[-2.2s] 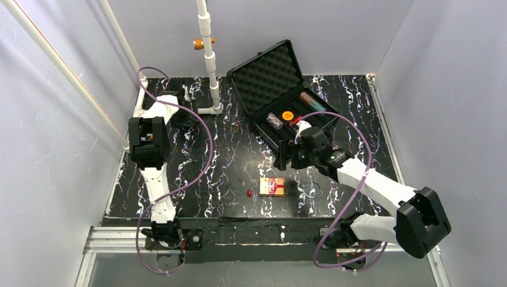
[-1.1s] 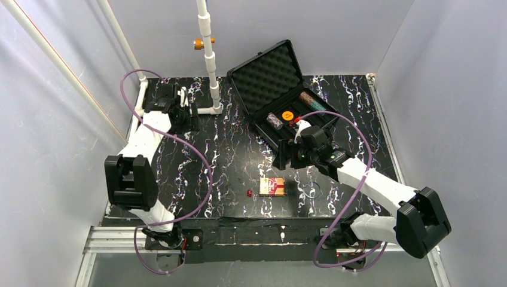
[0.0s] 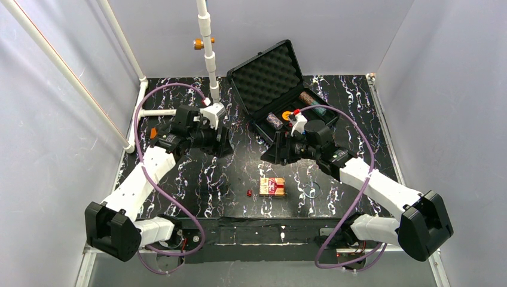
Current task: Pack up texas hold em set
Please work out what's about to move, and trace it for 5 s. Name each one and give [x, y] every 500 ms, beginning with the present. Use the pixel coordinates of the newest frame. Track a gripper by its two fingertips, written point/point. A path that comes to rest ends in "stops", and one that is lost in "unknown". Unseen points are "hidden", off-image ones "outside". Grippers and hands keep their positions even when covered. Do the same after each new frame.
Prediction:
grey-green poker chip stack: hidden hidden [235, 152] [237, 156] [239, 160] [240, 163] stops
robot's left gripper: [221, 143]/[232, 150] [227, 147]/[237, 156] [230, 146]/[239, 157] [233, 149]/[241, 162] [236, 150]/[243, 164] [239, 153]/[245, 168] [240, 154]/[246, 169] [240, 155]/[246, 170] [239, 155]/[245, 170] [236, 150]/[245, 170] [235, 147]/[245, 169]
robot's right gripper: [261, 156]/[276, 154] [256, 147]/[269, 145] [255, 144]/[265, 142] [251, 141]/[261, 141] [245, 150]/[257, 153] [237, 155]/[249, 157] [233, 157]/[244, 159] [234, 162]/[241, 163] stops

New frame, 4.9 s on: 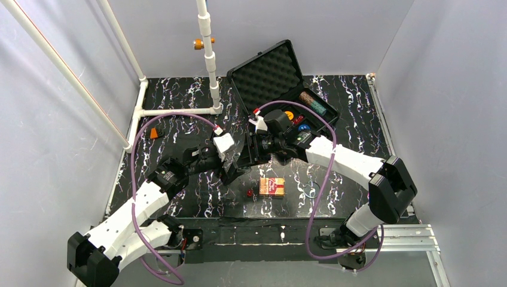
grey-green poker chip stack: [242, 163] [247, 163] hidden hidden hidden hidden hidden hidden hidden [268, 128] [268, 128]
robot's left gripper: [234, 148]/[244, 170] [230, 148]/[242, 169] [205, 135]/[225, 151] [184, 130]/[209, 139] stops
robot's right gripper: [236, 165]/[243, 165] [241, 162]/[249, 161] [257, 154]/[266, 150] [270, 141]/[280, 135] [270, 135]/[278, 128] [268, 125]/[275, 118] [270, 128]/[277, 122] [265, 129]/[272, 123] [263, 126]/[271, 121] [260, 125]/[272, 118] [258, 116]/[274, 108]

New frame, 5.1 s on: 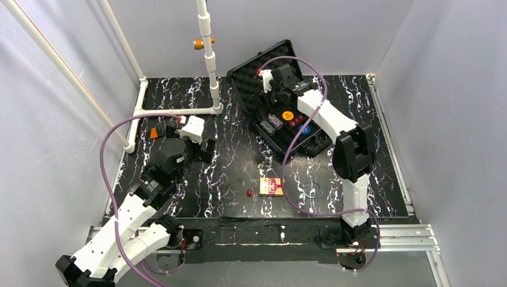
robot's right gripper: [258, 117]/[273, 109] [265, 137]/[280, 124] [266, 160]/[276, 141] [269, 178]/[274, 155] [269, 184]/[272, 161] [269, 192]/[271, 170] [270, 197]/[271, 176] [270, 199]/[270, 178] [269, 197]/[269, 182] [267, 194]/[271, 179] [262, 182]/[272, 170]

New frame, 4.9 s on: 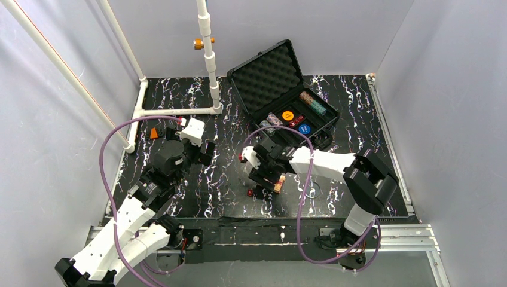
red and yellow card box: [273, 182] [269, 178] [269, 178] [269, 178] [269, 178] [269, 179] [267, 176] [264, 166] [272, 150] [291, 131] [301, 126]
robot's right gripper: [265, 187]/[271, 173] [257, 179]/[272, 165] [260, 182]/[273, 166] [261, 183]/[272, 165] [260, 184]/[270, 169] [261, 183]/[269, 171] [254, 176]/[264, 164] [253, 164]/[265, 154] [267, 135]/[283, 131] [291, 117]/[306, 121] [301, 113]/[315, 121]

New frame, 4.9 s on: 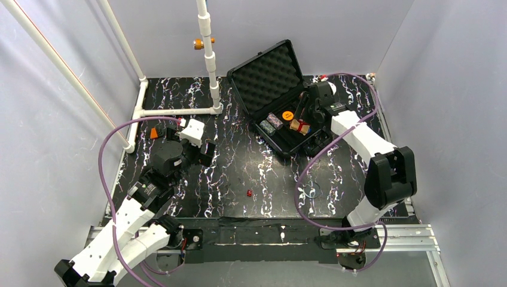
robot's right gripper: [296, 115]/[311, 122] [304, 119]/[318, 128] [306, 120]/[318, 128] [306, 119]/[318, 128] [306, 116]/[317, 126] [304, 119]/[316, 128] [303, 120]/[315, 129] [302, 121]/[314, 130] [301, 122]/[313, 131] [298, 122]/[314, 135] [309, 126]/[327, 134]

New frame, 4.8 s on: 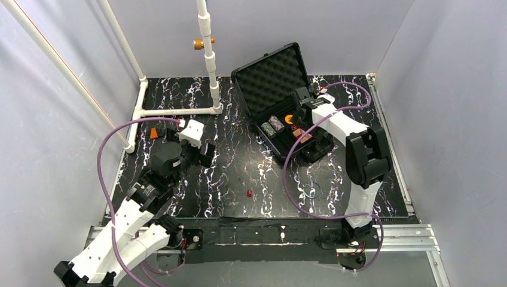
red and yellow card box: [302, 136] [304, 131] [306, 127] [306, 126] [306, 126] [306, 126] [305, 126] [305, 127] [304, 130] stops
robot's right gripper: [301, 124]/[318, 135] [312, 127]/[325, 132] [321, 122]/[325, 123] [311, 117]/[322, 120] [313, 109]/[316, 111] [311, 115]/[315, 116] [311, 115]/[314, 117] [310, 119]/[313, 121] [308, 122]/[314, 124] [305, 124]/[312, 126] [303, 123]/[309, 124]

